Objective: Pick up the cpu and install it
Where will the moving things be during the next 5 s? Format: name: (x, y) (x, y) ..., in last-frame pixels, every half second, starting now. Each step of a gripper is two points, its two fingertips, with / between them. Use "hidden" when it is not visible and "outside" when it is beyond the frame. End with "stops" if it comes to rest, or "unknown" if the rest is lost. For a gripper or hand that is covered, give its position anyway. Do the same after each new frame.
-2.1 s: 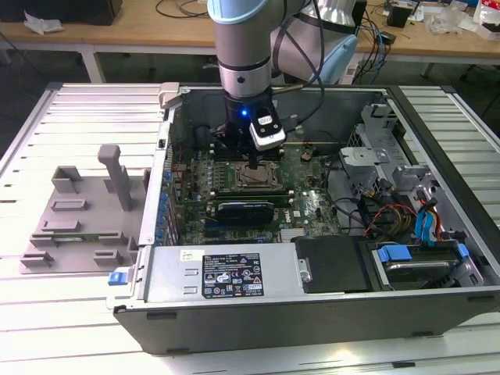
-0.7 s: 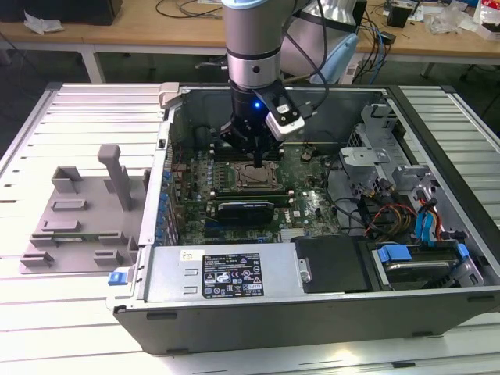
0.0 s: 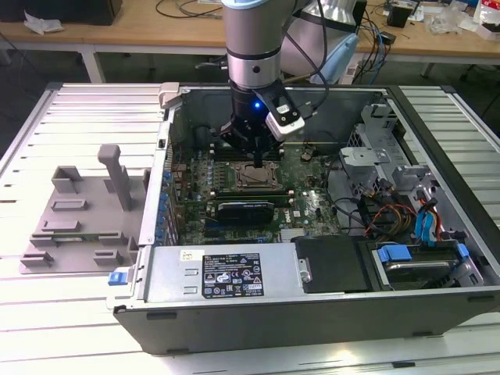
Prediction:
gripper: (259, 166)/(259, 166) (259, 166)/(259, 166) (259, 164)/(259, 164) (260, 166)/(259, 166) (261, 174)/(260, 174) (261, 177)/(260, 177) (255, 178)/(255, 178) (255, 179)/(254, 179) (251, 180)/(250, 180) (249, 183)/(249, 183) (249, 184)/(248, 184)

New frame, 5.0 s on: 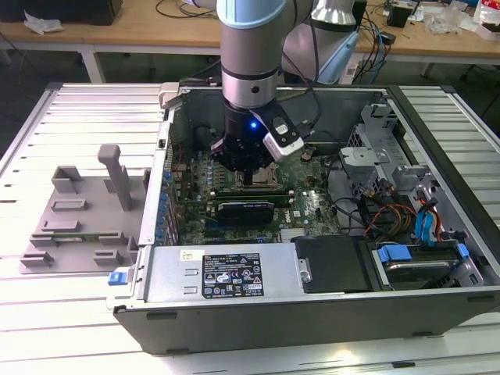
gripper: (249, 184)/(248, 184) (246, 188)/(246, 188) (243, 186)/(243, 186) (243, 187)/(243, 187) (243, 188)/(242, 188) (242, 188)/(241, 188) (239, 187)/(239, 187) (239, 186)/(239, 186) (239, 187)/(238, 187) (237, 187)/(237, 187) (234, 188)/(234, 188)

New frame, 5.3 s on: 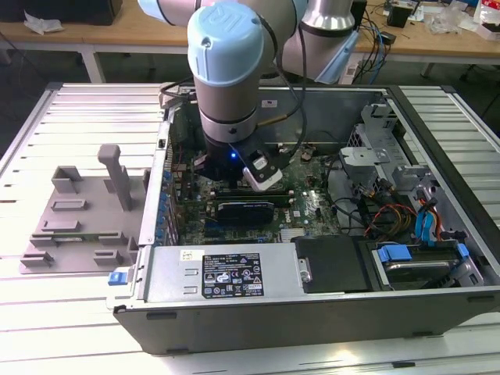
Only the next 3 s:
gripper: (235, 186)/(234, 186) (238, 188)/(238, 188) (245, 182)/(244, 182) (250, 177)/(250, 177) (258, 175)/(258, 175) (259, 170)/(258, 170) (259, 169)/(258, 169)

